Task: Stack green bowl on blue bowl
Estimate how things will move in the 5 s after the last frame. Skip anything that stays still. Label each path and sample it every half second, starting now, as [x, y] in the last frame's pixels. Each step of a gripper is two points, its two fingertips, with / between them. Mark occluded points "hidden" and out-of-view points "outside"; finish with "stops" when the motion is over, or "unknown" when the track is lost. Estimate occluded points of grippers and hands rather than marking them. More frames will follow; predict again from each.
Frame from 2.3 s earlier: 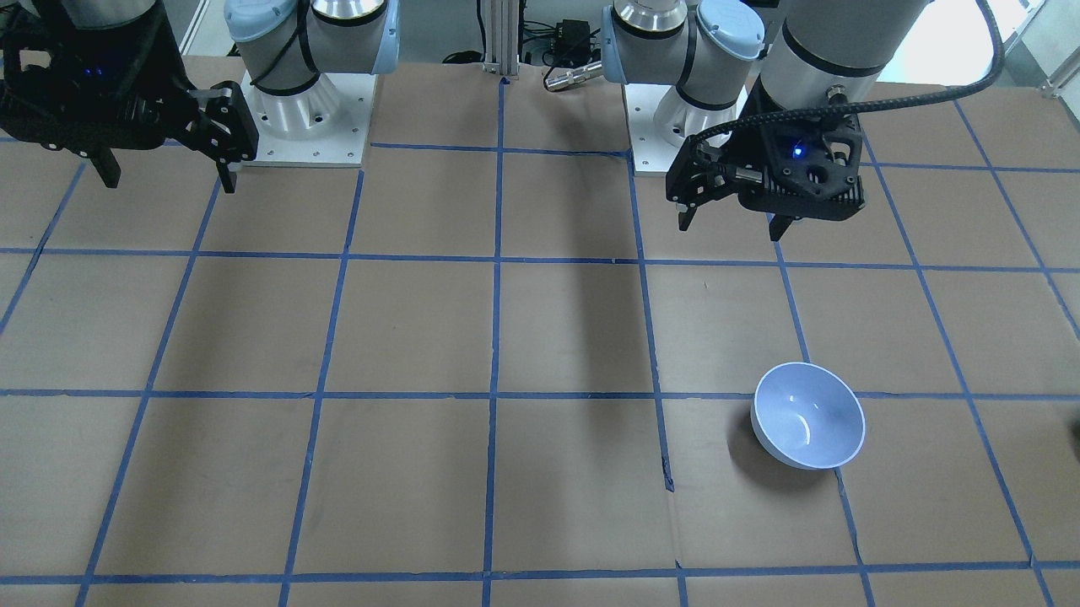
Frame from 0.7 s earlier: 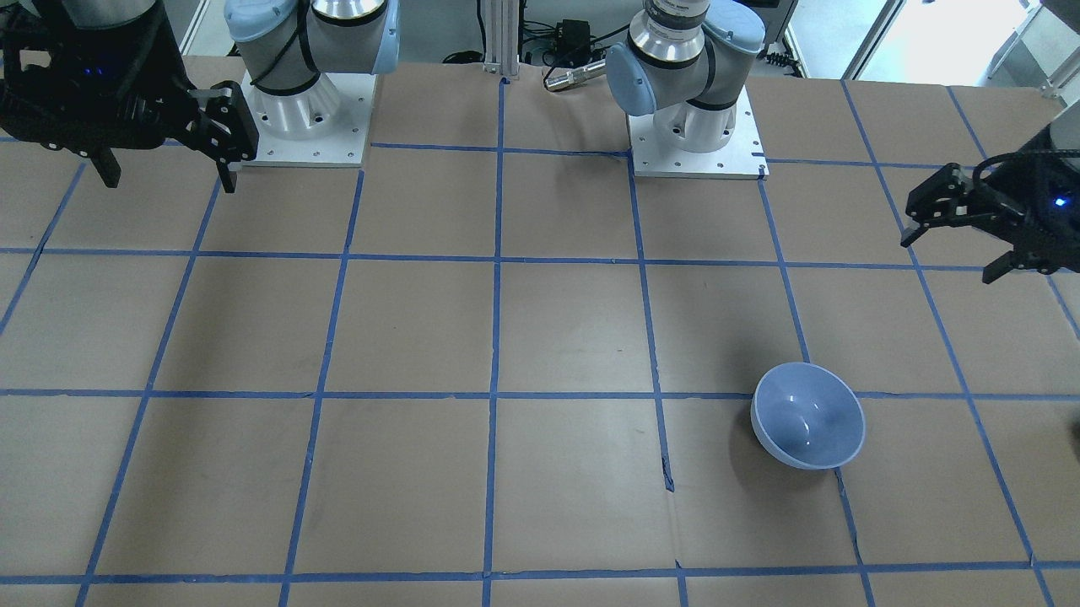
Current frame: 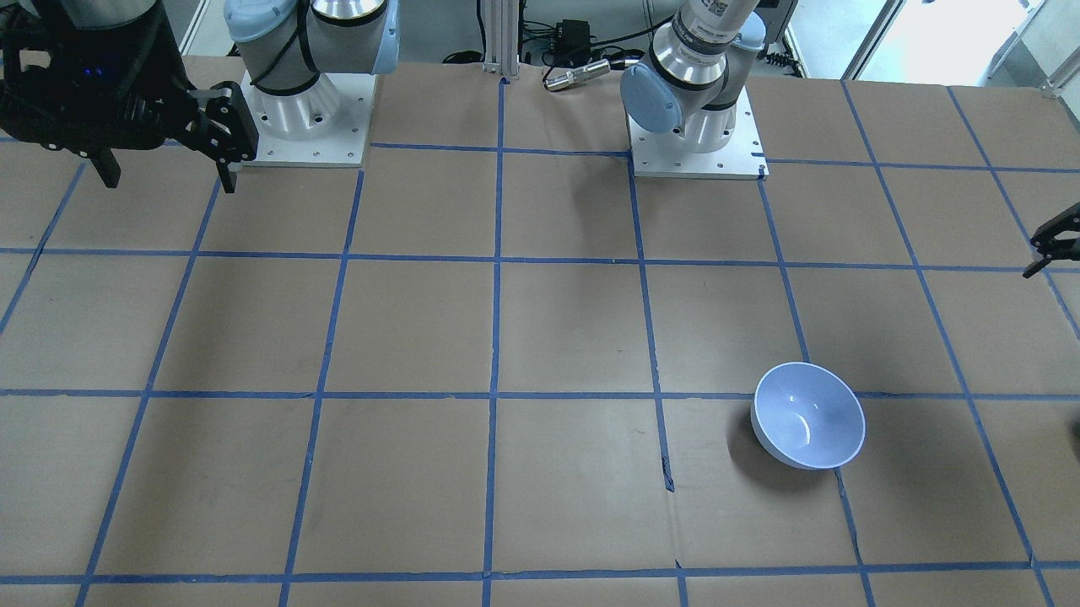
robot's left gripper: outside/[1028, 275] outside/[1065, 278] outside outside outside outside/[1078, 352] outside outside outside outside outside

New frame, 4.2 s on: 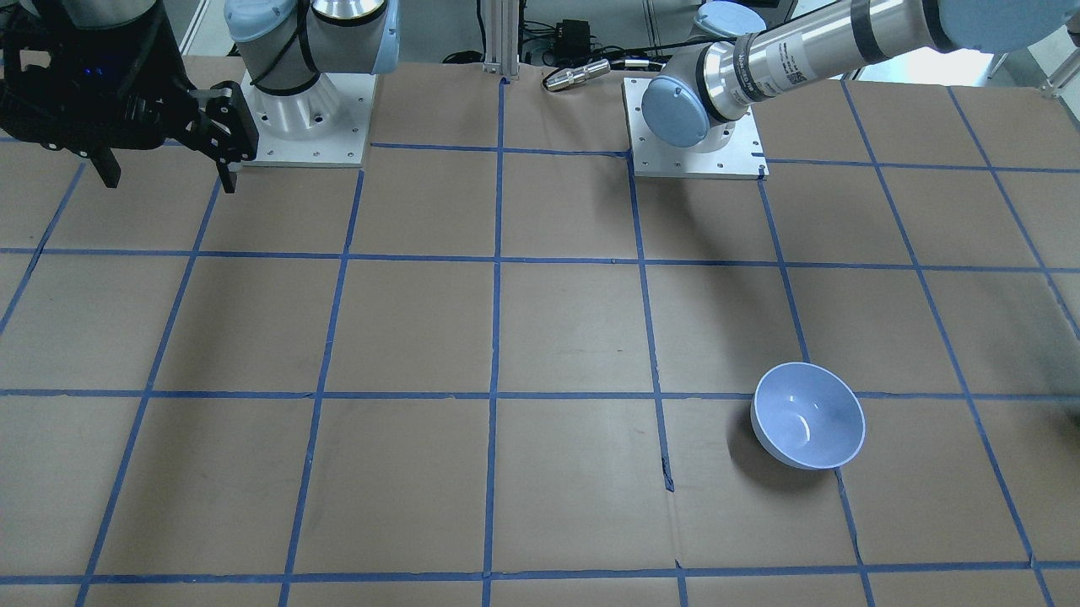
green bowl: hidden hidden hidden hidden [952, 413] [894, 397] [846, 386] [843, 395] [820, 407] stops
robot's left gripper: outside outside outside [1041, 387]/[1039, 384] [933, 369]/[932, 366] [845, 340]/[844, 338] [822, 343]/[822, 340] [823, 349]/[822, 346] [832, 365]/[818, 327] [850, 364]/[817, 306] [847, 331]/[791, 271]

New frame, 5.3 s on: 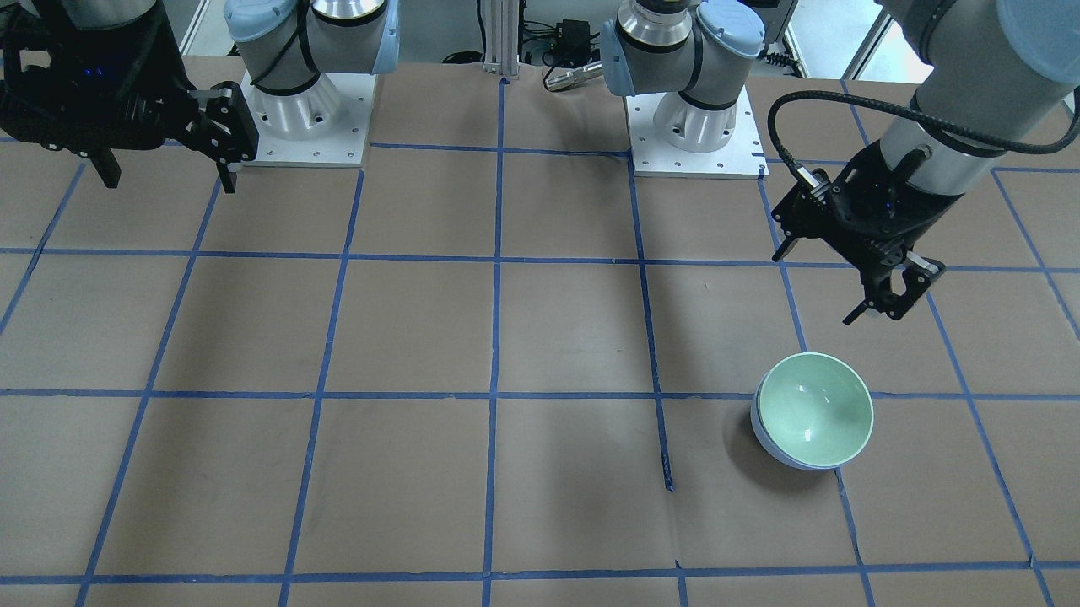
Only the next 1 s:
robot's left gripper: [836, 308]/[765, 257] [788, 256]/[710, 230] [774, 223]/[694, 215]

